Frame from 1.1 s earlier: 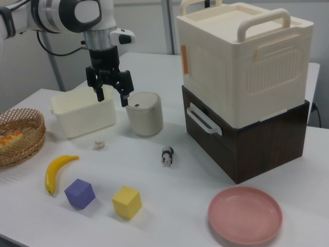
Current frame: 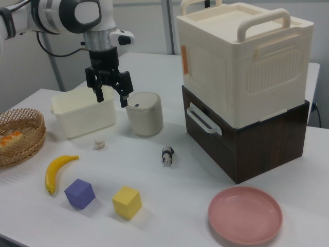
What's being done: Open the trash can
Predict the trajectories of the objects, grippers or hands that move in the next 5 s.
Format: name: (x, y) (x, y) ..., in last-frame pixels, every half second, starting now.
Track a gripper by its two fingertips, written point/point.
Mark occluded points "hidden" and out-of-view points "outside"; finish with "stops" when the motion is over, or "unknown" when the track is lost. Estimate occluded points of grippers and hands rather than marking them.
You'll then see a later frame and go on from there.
small beige trash can: (144, 114) (144, 114) (144, 114) (144, 114) (144, 114) (144, 114) (144, 114) (144, 114) (144, 112) (144, 109) (144, 108)
black robot gripper: (100, 101)/(124, 107) (100, 104)/(125, 108) (100, 106)/(125, 109) (102, 107)/(124, 109) (107, 106)/(123, 107) (113, 105)/(122, 105) (123, 103)/(129, 103) (134, 101)/(136, 101) (126, 96)/(131, 97) (113, 91)/(122, 93) (99, 91)/(114, 93)

